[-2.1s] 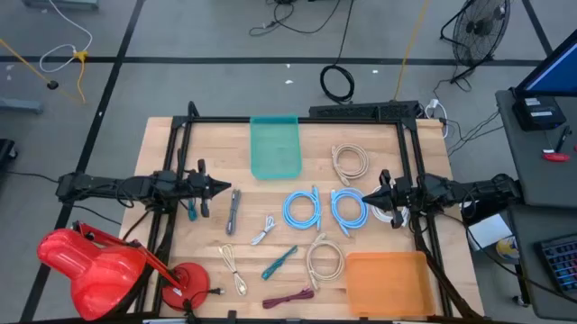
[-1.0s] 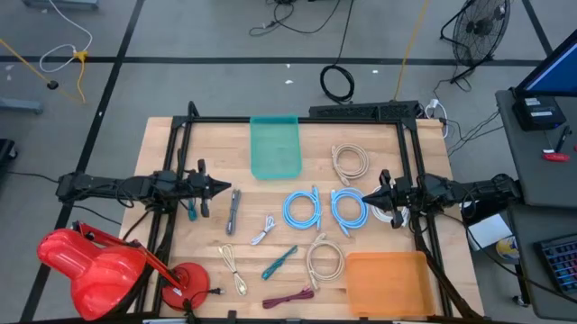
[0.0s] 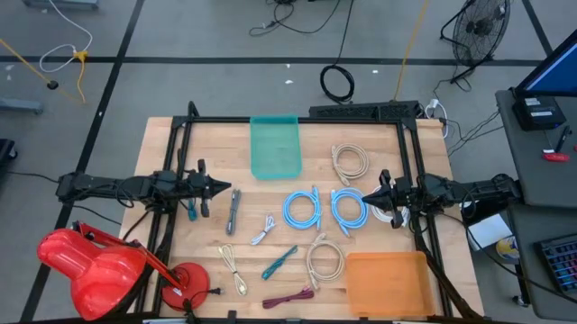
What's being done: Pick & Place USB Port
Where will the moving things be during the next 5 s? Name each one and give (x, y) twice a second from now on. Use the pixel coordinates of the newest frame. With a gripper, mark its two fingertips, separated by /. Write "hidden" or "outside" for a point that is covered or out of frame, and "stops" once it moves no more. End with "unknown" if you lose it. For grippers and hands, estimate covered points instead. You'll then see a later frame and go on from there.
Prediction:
robot's left gripper: (232, 186)/(232, 187) (232, 186)/(232, 187) (232, 186)/(232, 187) (205, 149)/(205, 149) (181, 139)/(181, 139) (205, 149)/(206, 149) (196, 166)/(201, 169) (201, 172)/(209, 176) (192, 187)/(201, 193) (190, 191)/(200, 195) (193, 195)/(200, 202)

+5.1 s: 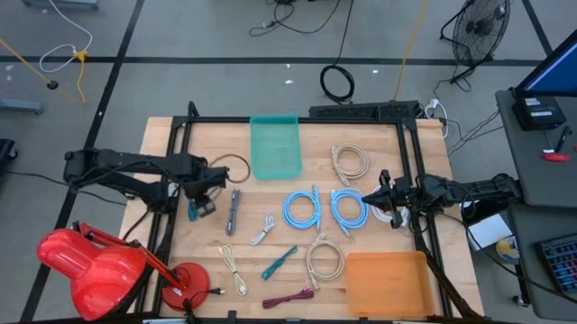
teal USB cable: (190, 199) hidden (190, 199) (190, 199) (190, 199) (190, 199) (190, 199) (197, 198) (219, 189) (251, 164) (283, 149)
robot's left gripper: (193, 197)/(197, 206) (191, 219)/(189, 228) (183, 237)/(190, 244) (188, 229)/(199, 227) (183, 218)/(193, 215) (182, 211)/(192, 207) (191, 208)/(193, 208) (197, 211)/(198, 211) (219, 212)/(220, 212) (254, 172)/(254, 173) (285, 162)/(285, 163)
robot's right gripper: (361, 202)/(361, 202) (361, 202)/(361, 202) (361, 202)/(361, 202) (361, 202)/(361, 202) (361, 202)/(361, 202) (361, 202)/(361, 202) (361, 202)/(361, 202) (363, 190)/(363, 190) (369, 171)/(369, 171) (369, 165)/(369, 166) (357, 149)/(355, 149)

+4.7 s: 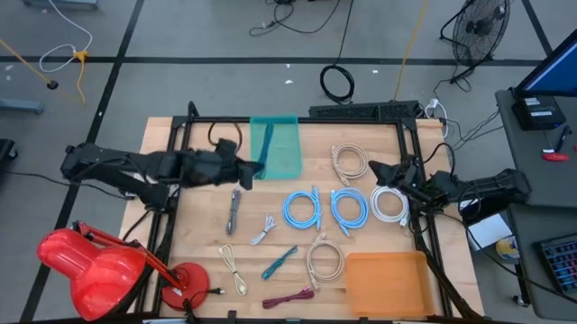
teal USB cable: (265, 151) (295, 148) (300, 152) (300, 154) (301, 153) (301, 147) (296, 145) (272, 147) (276, 153) (284, 157) (288, 159)
robot's left gripper: (265, 164)/(266, 164) (293, 161)/(293, 162) (297, 166)/(298, 166) (298, 167)/(298, 167) (289, 175)/(289, 176) (250, 167)/(254, 168) (235, 187)/(239, 188) (218, 196)/(223, 199) (213, 201)/(217, 204) stops
robot's right gripper: (369, 163)/(367, 164) (336, 145)/(336, 145) (304, 147)/(301, 145) (298, 151)/(297, 150) (297, 157)/(297, 157) (310, 144)/(310, 144) (291, 144)/(292, 144) (264, 140)/(265, 140) (270, 150)/(271, 150) (288, 152)/(289, 152) (287, 153)/(292, 152)

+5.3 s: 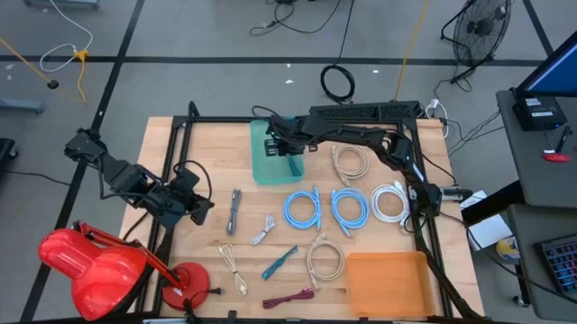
robot's left gripper: (211, 202)/(215, 206) (210, 201)/(214, 205) (210, 200)/(214, 204) (209, 202)/(213, 206) (209, 199)/(213, 203) (224, 186)/(228, 189) (269, 173)/(270, 173) (288, 159)/(288, 159) (282, 155)/(282, 155) (282, 156)/(282, 156) (285, 151)/(285, 151)
robot's right gripper: (281, 151)/(286, 150) (276, 154)/(276, 154) (279, 160)/(279, 160) (287, 156)/(287, 156) (256, 149)/(256, 149) (276, 158)/(276, 158) (327, 161)/(327, 161) (337, 167)/(337, 167) (341, 197)/(341, 197) stops

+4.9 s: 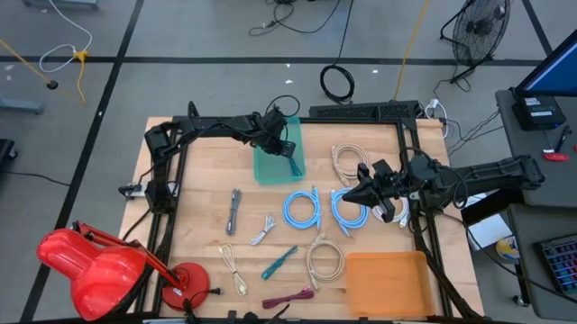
robot's left gripper: (283, 152)/(283, 152) (284, 159)/(284, 159) (285, 154)/(285, 154) (281, 152)/(281, 152) (283, 152)/(283, 152) (285, 152)/(285, 152) (287, 151)/(287, 151) (295, 141)/(295, 141) (288, 140)/(288, 140) (285, 150)/(285, 150) (288, 149)/(288, 149)

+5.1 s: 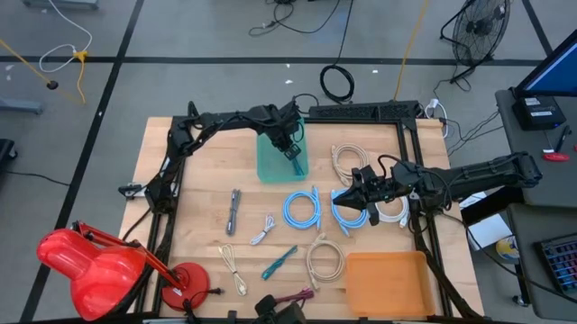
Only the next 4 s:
robot's left gripper: (288, 149)/(288, 149) (289, 151)/(289, 151) (289, 154)/(289, 154) (295, 156)/(295, 156) (285, 140)/(285, 140) (277, 143)/(277, 143) (290, 145)/(290, 145) (286, 141)/(286, 141) (286, 150)/(286, 150)

